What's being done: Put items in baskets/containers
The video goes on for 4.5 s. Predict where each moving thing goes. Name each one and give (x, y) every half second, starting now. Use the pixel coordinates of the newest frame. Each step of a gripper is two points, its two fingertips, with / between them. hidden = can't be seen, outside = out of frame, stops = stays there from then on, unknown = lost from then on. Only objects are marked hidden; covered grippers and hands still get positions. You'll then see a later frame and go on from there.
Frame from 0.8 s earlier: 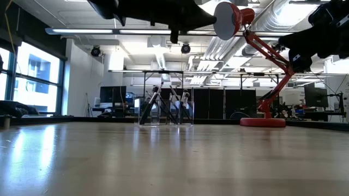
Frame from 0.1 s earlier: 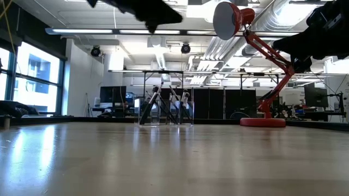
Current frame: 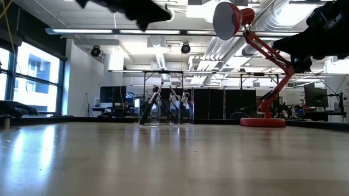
robot's left gripper: (176, 17)/(176, 17) (108, 32)/(108, 32) (87, 33)/(87, 33) (87, 48)/(87, 48) stops

